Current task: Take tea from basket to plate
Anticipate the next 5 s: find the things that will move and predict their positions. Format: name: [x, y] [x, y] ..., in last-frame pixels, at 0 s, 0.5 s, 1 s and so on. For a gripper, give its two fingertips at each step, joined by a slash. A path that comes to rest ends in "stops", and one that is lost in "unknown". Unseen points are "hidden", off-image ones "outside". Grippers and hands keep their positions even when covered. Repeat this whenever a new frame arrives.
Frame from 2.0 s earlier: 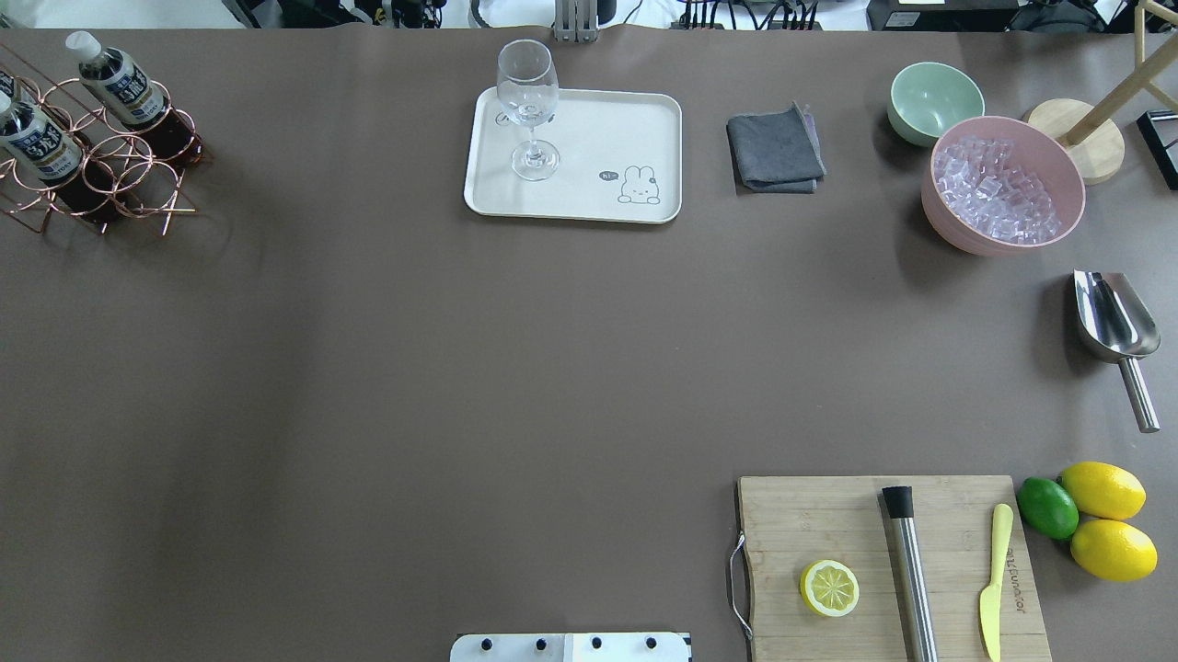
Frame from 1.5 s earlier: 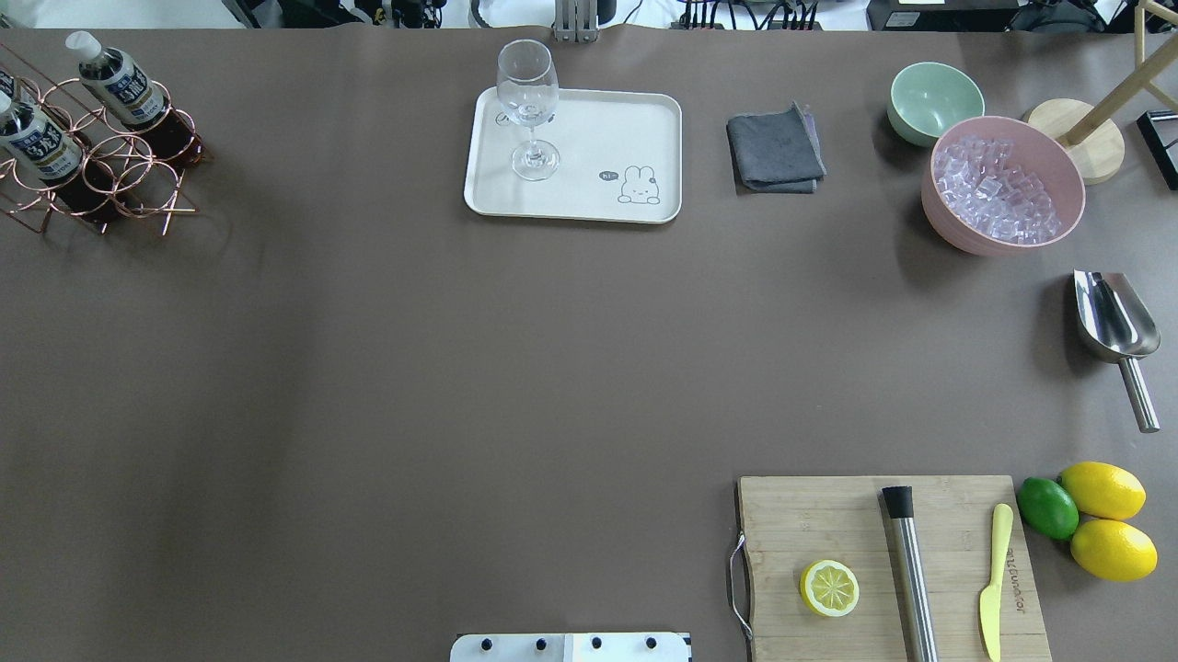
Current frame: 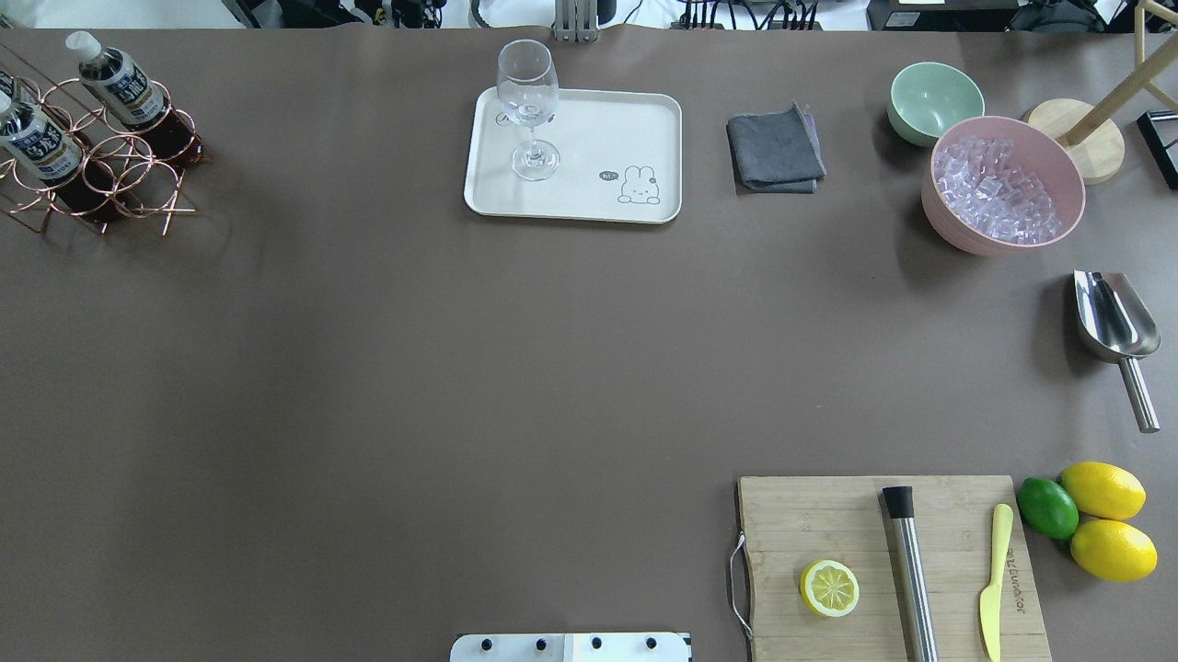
copper wire basket: [88, 145] [88, 145] [88, 145] [88, 145] [88, 145] [88, 145] [74, 161] [100, 170] [134, 178] [271, 234] [404, 290]
tea bottle with white cap: [136, 101] [136, 101] [136, 101] [136, 101] [136, 101] [136, 101] [125, 117] [166, 124] [216, 129] [361, 189] [499, 249]
tea bottle with white cap: [55, 158] [55, 158] [55, 158] [55, 158] [55, 158] [55, 158] [35, 169] [66, 178] [106, 186] [255, 246] [399, 308]
tea bottle with white cap: [22, 109] [22, 109] [22, 109] [22, 109] [22, 109] [22, 109] [9, 116] [30, 111] [57, 103] [207, 162] [352, 223]
robot's left gripper: outside outside outside outside outside outside outside outside [27, 12]/[20, 33] [184, 69]/[176, 91] [366, 153]/[361, 175]

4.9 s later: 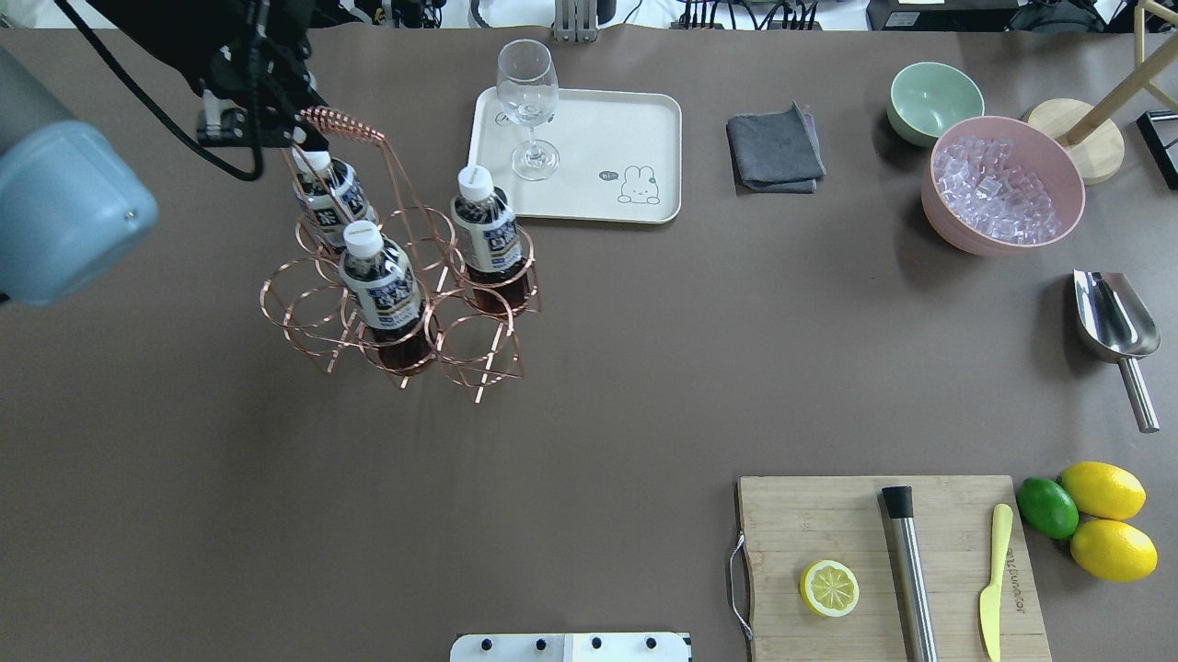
copper wire basket: [394, 283] [486, 344] [567, 396] [571, 387] [573, 392] [572, 395] [575, 403] stops
tea bottle with white cap: [490, 243] [576, 302] [651, 350] [646, 332] [651, 340] [651, 344] [653, 354] stops
tea bottle with white cap: [388, 300] [483, 369] [566, 426] [571, 413] [574, 422] [573, 425] [575, 434] stops
tea bottle with white cap: [342, 215] [425, 287] [496, 348] [486, 339] [490, 346] [490, 350] [493, 358] stops
robot's left gripper: [346, 140]/[340, 162] [497, 244]/[495, 268] [547, 292]/[548, 316] [555, 302]/[557, 325] [560, 310]/[562, 333] [561, 319]/[563, 341] [557, 320]/[559, 343] stops
robot's right gripper: outside outside [1080, 198]/[1142, 189] [907, 154]/[971, 144] [787, 179]/[860, 173] [735, 253]/[813, 243] [697, 305]/[772, 289] [680, 323]/[748, 305] [671, 333]/[741, 310] [669, 352]/[733, 312] [671, 358]/[727, 312]

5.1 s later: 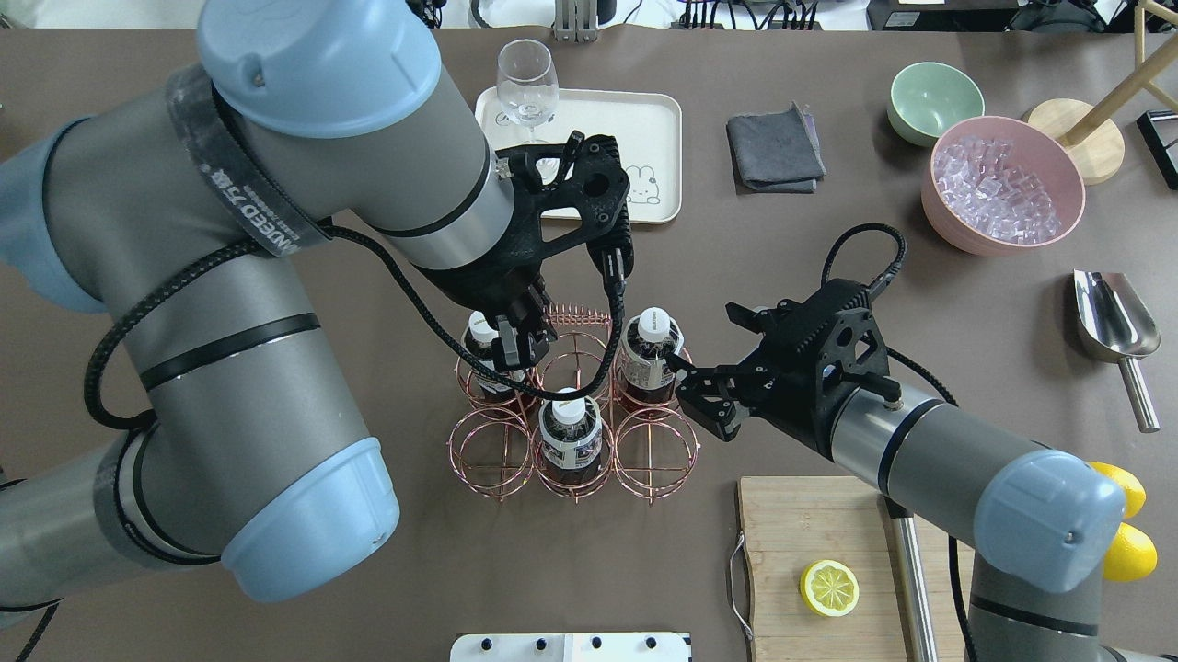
tea bottle with white cap: [650, 359] [650, 359] [650, 359] [650, 359] [650, 359] [651, 356] [658, 350] [683, 344] [714, 282] [746, 205] [734, 149]
robot's right gripper: [673, 350]/[729, 305] [644, 315]/[700, 271] [637, 317]/[692, 273] [636, 330]/[691, 287] [634, 336]/[686, 295] [640, 324]/[663, 306] [647, 320]/[671, 300] [672, 311]/[698, 290] [735, 212]/[765, 191] [755, 137]/[784, 120] [744, 85]/[770, 72]

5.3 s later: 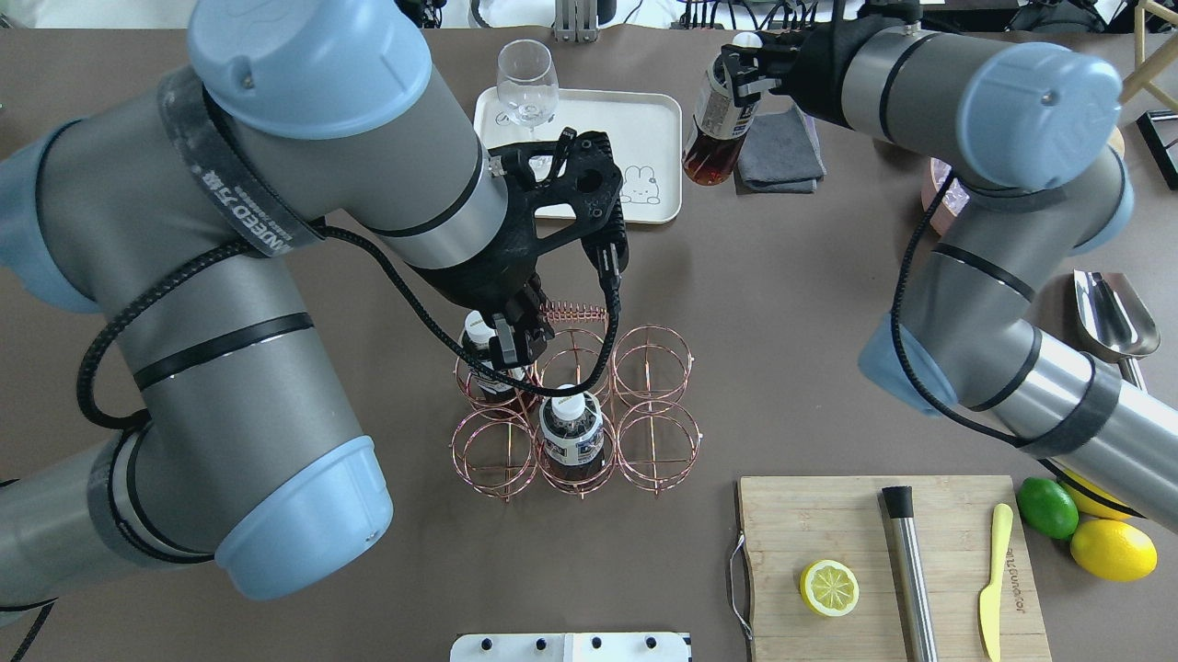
copper wire basket: [574, 405] [547, 350] [421, 244] [260, 207] [117, 166] [102, 155] [88, 145] [92, 141] stops
tea bottle with white cap: [723, 112] [680, 96] [650, 99] [640, 109] stops
tea bottle with white cap: [572, 438] [543, 377] [418, 267] [246, 224] [79, 179] [63, 166] [48, 154] [55, 149] [57, 152] stops
tea bottle with white cap: [490, 360] [459, 316] [328, 212] [164, 158] [16, 118] [12, 114] [10, 111] [17, 104] [21, 104] [30, 104] [34, 102]
robot's left gripper: [547, 320]/[549, 342] [497, 244]/[501, 266] [328, 136]/[331, 158] [92, 49]/[92, 71] outside outside outside outside outside stops
robot's right gripper: [727, 53]/[754, 42] [678, 36]/[705, 29] [645, 37]/[670, 31] [631, 55]/[655, 49] [618, 63]/[661, 52] [605, 69]/[673, 50] [644, 71]/[722, 52] [823, 127]/[901, 124] [1053, 188]/[1138, 185] outside outside

